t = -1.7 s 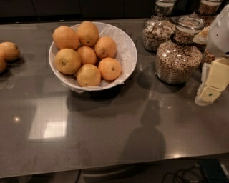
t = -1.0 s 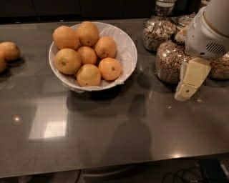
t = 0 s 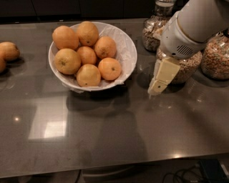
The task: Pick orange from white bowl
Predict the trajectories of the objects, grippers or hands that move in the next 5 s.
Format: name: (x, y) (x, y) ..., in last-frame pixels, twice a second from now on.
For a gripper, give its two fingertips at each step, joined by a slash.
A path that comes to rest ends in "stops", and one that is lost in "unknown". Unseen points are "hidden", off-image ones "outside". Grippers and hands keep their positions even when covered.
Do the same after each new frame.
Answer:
robot gripper with cream fingers: (152, 93)/(154, 35) (142, 90)/(144, 33) (133, 88)/(137, 31) (123, 85)/(130, 28) (114, 80)/(121, 25) (111, 76)/(117, 33) (111, 76)/(118, 36) (109, 78)/(117, 42) (105, 79)/(113, 46) (103, 81)/(111, 49) (103, 82)/(112, 51)

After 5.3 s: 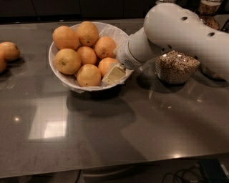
robot gripper with cream fingers: (104, 83)/(114, 52) (104, 83)/(114, 54) (103, 83)/(113, 54) (103, 82)/(112, 56) (104, 79)/(112, 57) (104, 79)/(113, 57) (104, 79)/(113, 57) stops

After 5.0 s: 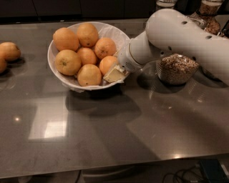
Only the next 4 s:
orange: (110, 66) (110, 66) (110, 65) (109, 64) (108, 63) (108, 63) (108, 63) (103, 56) (97, 40)
orange: (105, 48) (105, 49) (105, 49) (105, 50) (105, 51) (105, 51) (105, 51) (106, 56) (108, 66)
robot gripper with cream fingers: (106, 79)/(114, 56) (106, 78)/(114, 55) (106, 78)/(114, 55) (105, 77)/(114, 53) (103, 76)/(112, 51) (103, 76)/(112, 51) (103, 77)/(112, 51) (100, 71)/(107, 43) (98, 58)/(100, 24)

